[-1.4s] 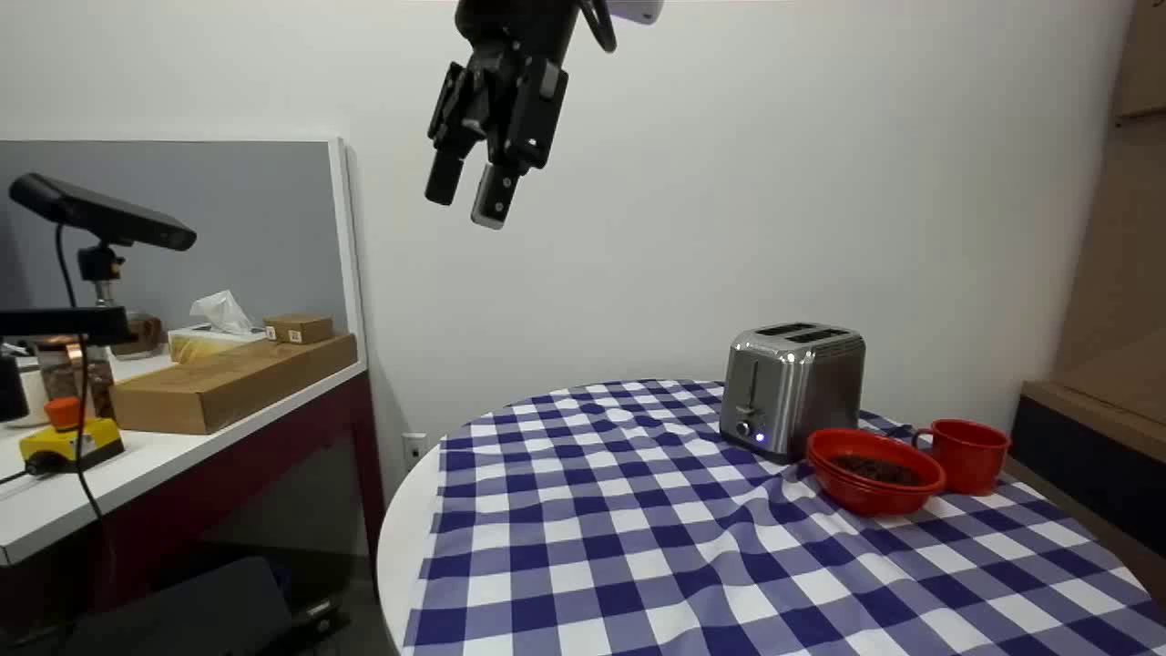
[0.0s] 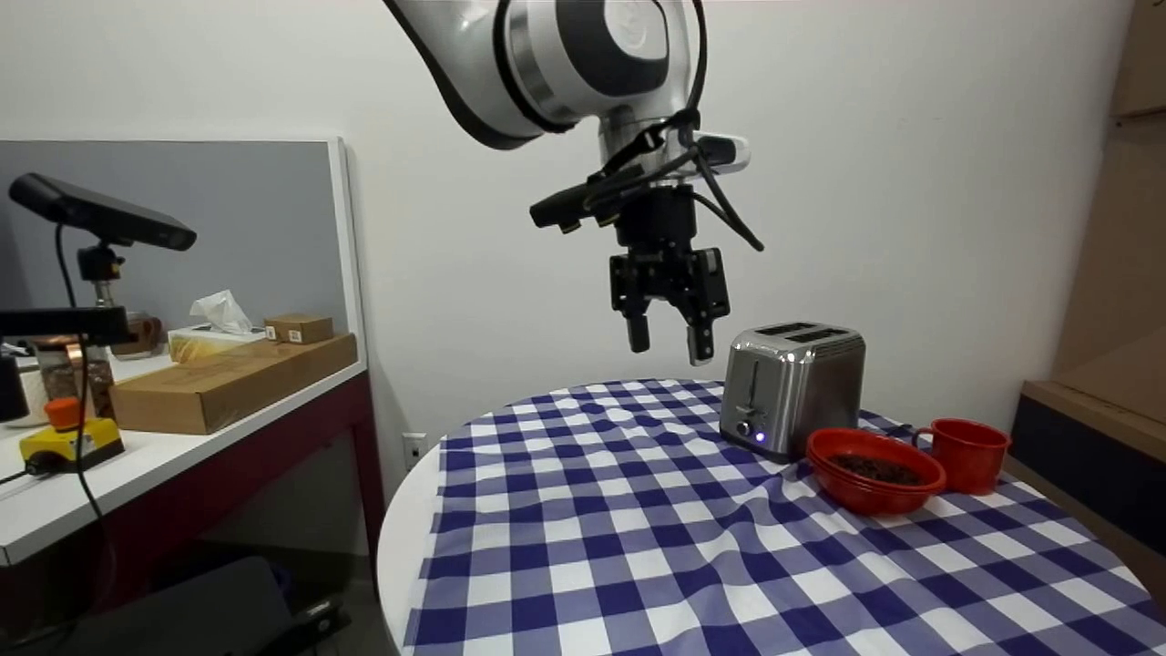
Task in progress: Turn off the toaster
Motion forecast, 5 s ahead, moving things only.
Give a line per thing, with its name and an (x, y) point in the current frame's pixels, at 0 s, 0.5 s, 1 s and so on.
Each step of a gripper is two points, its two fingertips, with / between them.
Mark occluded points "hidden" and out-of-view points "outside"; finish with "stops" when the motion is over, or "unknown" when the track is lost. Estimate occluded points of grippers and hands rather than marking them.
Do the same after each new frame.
gripper: (700, 365)/(645, 353) (753, 403)/(699, 389) (764, 435)/(713, 422) (787, 447)/(737, 436) (801, 445)/(751, 434) (805, 451)/(754, 439) (804, 456)/(754, 444) (802, 478)/(752, 465) (802, 469)/(753, 455) stops

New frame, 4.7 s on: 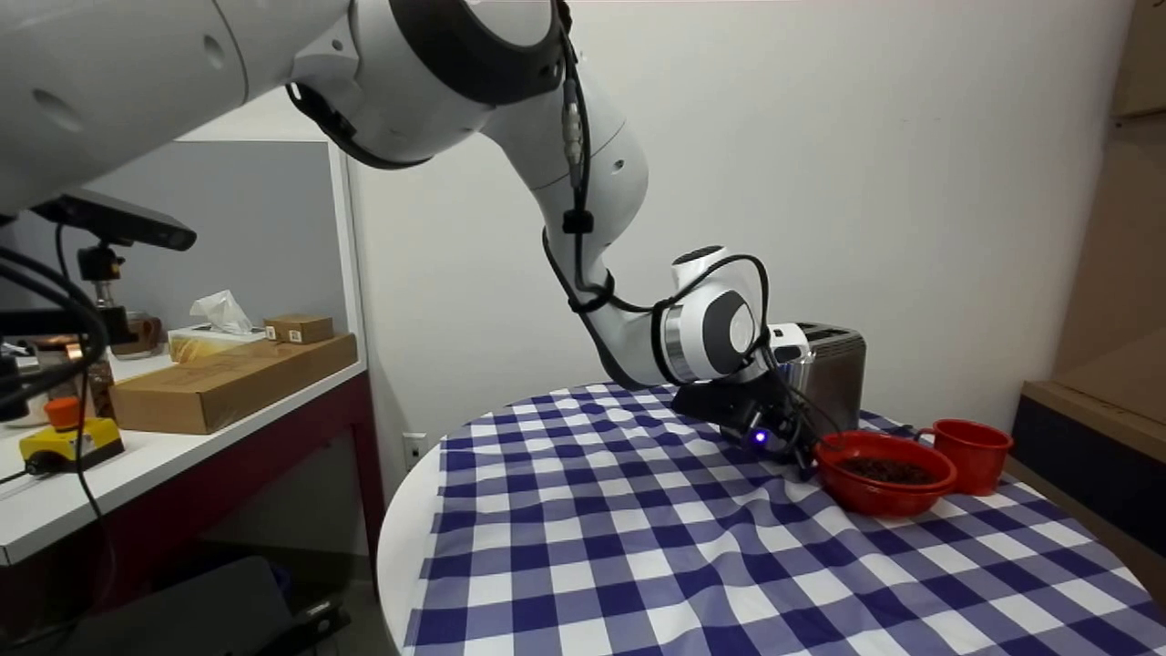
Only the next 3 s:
gripper: (804, 464)/(756, 449) (809, 459)/(761, 445) (811, 452)/(764, 438) (753, 454)/(709, 434) (689, 439)/(643, 412) (623, 429)/(569, 399) (577, 414)/(527, 379)

